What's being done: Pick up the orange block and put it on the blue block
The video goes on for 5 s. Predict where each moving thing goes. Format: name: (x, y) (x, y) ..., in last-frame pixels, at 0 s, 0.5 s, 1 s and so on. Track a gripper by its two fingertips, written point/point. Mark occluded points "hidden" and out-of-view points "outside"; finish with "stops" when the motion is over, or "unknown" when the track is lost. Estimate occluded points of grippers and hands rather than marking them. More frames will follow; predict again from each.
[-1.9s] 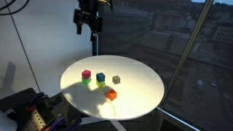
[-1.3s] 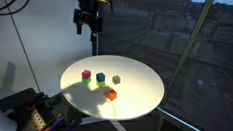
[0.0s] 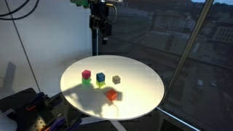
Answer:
gripper: (103, 45)/(94, 39) (108, 50)/(101, 44) (111, 58)/(104, 52) (115, 66)/(108, 59) (114, 71)/(108, 64) (114, 71)/(107, 64) (116, 71)/(109, 65) (117, 76)/(111, 69) (115, 82)/(109, 76) (116, 88)/(110, 81) (116, 91)/(109, 85)

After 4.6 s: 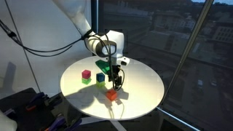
orange block: (111, 95) (111, 95) (111, 95) (111, 95) (111, 95) (112, 96) (112, 94) (112, 92) (115, 85) (116, 80) (113, 76)
gripper: (116, 89)/(110, 82) (116, 92)/(109, 85) (116, 93)/(108, 87) (115, 96)/(108, 90) (116, 97)/(109, 91) (115, 97)/(111, 93) (115, 97)/(111, 94) (115, 93)/(111, 90) (117, 86)/(112, 83) (119, 80)/(115, 77) (116, 76)/(112, 74)

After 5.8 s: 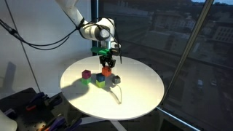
orange block: (107, 71) (102, 71) stops
gripper: (109, 72)/(105, 70) (105, 72)/(100, 70) (103, 70)/(98, 69) (102, 70)/(98, 69) (103, 71)/(98, 70) (103, 72)/(98, 70) (106, 71)/(97, 68) (107, 70)/(98, 67) (106, 65)/(97, 63) (104, 60)/(96, 57) (103, 57)/(95, 54)

